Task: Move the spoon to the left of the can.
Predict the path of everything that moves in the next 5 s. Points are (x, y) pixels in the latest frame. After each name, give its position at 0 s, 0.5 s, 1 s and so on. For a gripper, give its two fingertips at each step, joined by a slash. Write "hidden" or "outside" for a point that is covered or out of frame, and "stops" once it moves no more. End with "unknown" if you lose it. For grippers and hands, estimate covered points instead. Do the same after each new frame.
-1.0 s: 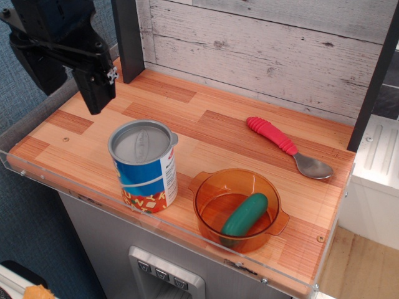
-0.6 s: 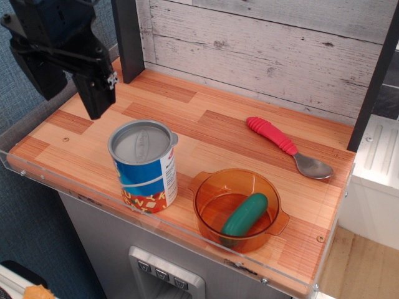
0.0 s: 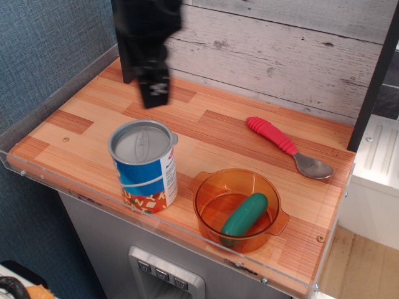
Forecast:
spoon with red handle: (289, 148) (289, 148) (289, 148) (289, 148) (289, 148) (289, 148) (285, 143) (272, 131) (227, 90) (164, 83) (118, 93)
black robot gripper: (155, 105)/(146, 77) (208, 117)/(218, 82) (241, 135)/(261, 104) (260, 148)/(281, 121) (268, 155)/(290, 130) (275, 156)/(295, 136) (274, 150)/(288, 135) (263, 136)/(272, 124) (220, 98)/(225, 85) (164, 93)/(160, 82) (122, 102)/(111, 91)

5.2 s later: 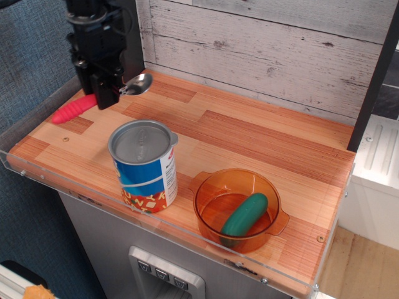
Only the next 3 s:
spoon with red handle: (102, 98) (90, 108) (85, 120) (82, 127) stops
black robot gripper: (106, 107)/(93, 96) (95, 117)/(81, 106) (89, 127)/(75, 117) (86, 134)/(72, 124) (90, 131)/(73, 120) (98, 118)/(78, 104) (106, 105)/(82, 87)

